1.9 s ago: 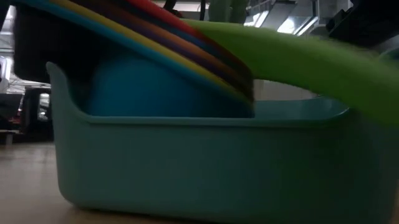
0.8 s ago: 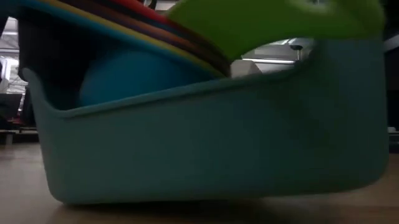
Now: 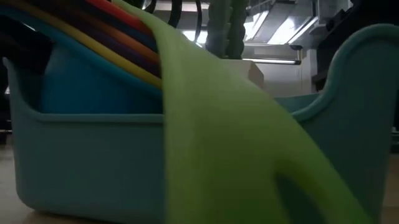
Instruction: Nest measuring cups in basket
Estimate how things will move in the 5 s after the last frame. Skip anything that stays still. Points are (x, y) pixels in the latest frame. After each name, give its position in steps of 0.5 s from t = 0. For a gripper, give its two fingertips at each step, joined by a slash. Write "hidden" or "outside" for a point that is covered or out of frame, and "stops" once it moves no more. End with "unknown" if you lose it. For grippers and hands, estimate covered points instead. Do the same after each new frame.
stack of colorful measuring cups: (122, 84) (127, 92) (126, 93) (123, 93) (122, 93) (125, 72) (128, 62) stops
black robot gripper: (41, 73)/(81, 56) (38, 74)/(86, 56) (40, 75)/(90, 56) (43, 75)/(92, 56) (44, 75)/(94, 56) outside outside outside outside outside outside

